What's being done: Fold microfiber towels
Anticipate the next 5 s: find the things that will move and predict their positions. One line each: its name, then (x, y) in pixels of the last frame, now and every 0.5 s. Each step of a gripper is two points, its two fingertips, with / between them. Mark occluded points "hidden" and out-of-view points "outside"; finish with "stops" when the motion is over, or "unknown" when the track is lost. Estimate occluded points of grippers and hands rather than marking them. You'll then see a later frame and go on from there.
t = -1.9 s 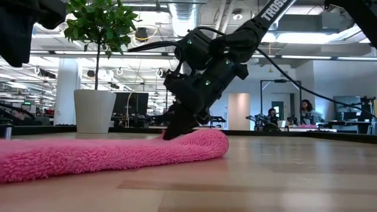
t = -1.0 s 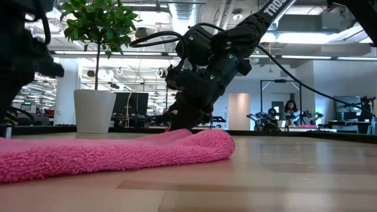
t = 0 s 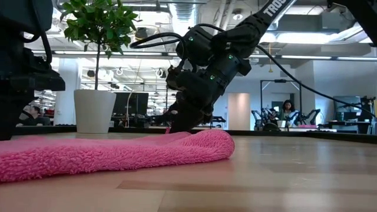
pink microfiber towel: (108, 151) (111, 150) (133, 122) (156, 93) (170, 87) (163, 99) (158, 107) (158, 115) (156, 118) (153, 129) (154, 141)
robot's left gripper: (1, 144)/(4, 144) (25, 136)/(25, 136) (63, 82)/(63, 82) (122, 33)/(122, 33) (121, 28)/(121, 28) (78, 38)/(78, 38) (73, 49)/(73, 49) (90, 62)/(90, 62) (96, 73)/(96, 73) (95, 72)/(100, 74) (72, 68)/(73, 68)
robot's right gripper: (170, 137)/(171, 137) (177, 136)/(177, 136) (190, 86)/(190, 86) (206, 47)/(206, 48) (229, 45)/(229, 45) (253, 59)/(253, 59) (252, 78)/(252, 78) (246, 96)/(246, 96) (248, 104)/(247, 104) (241, 102)/(239, 103) (251, 75)/(248, 83)

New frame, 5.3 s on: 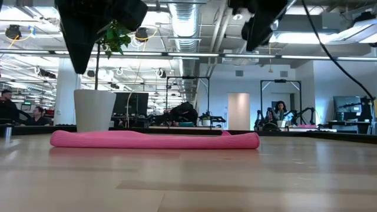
pink microfiber towel: (154, 141) (154, 141) (154, 141) (150, 141) (151, 141) (173, 134) (203, 128) (229, 132) (239, 132) (253, 131) (259, 136)
robot's left gripper: (79, 74)/(80, 72) (68, 112)/(65, 112) (79, 129)/(76, 132) (62, 142)/(57, 146) (59, 146)/(59, 146) (130, 109)/(130, 109) (186, 90)/(186, 90) (224, 101)/(224, 101) (246, 101)/(246, 101) (255, 97)/(255, 97) (257, 93)/(257, 96)
robot's right gripper: (254, 39)/(249, 52) (256, 9)/(252, 26) (255, 14)/(251, 31) (255, 15)/(251, 31) (254, 15)/(250, 31) (254, 19)/(250, 34) (258, 21)/(255, 35) (262, 12)/(259, 26) (265, 3)/(262, 18) stops

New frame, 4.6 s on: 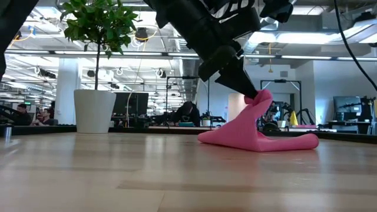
pink microfiber towel: (256, 131) (260, 137) (260, 137) (260, 137) (261, 138) (263, 137) (288, 128) (328, 112) (359, 99) hidden hidden
yellow bin: (376, 115) (376, 115) (376, 115) (376, 115) (376, 115) (375, 118) (374, 122) (373, 124) stops
robot's left gripper: (257, 96)/(257, 96) (252, 94)/(252, 98) (204, 58)/(205, 58) (188, 22)/(190, 19) stops
robot's right gripper: (266, 3)/(262, 17) (266, 3)/(262, 18) (304, 11)/(287, 26) (321, 97)/(296, 103) (310, 144)/(288, 138) (309, 153)/(297, 149) (295, 136)/(294, 135) (339, 92)/(339, 92) outside outside outside

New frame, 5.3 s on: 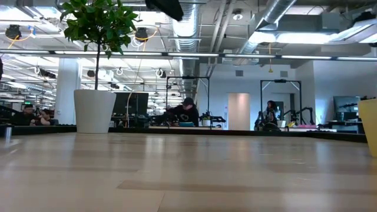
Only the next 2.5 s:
robot's left gripper: (182, 22)/(183, 18) outside (108, 6)/(108, 6) (89, 13)/(89, 13) (92, 36)/(92, 36) (98, 60)/(98, 60)
robot's right gripper: outside outside outside outside outside (323, 19)/(322, 20)

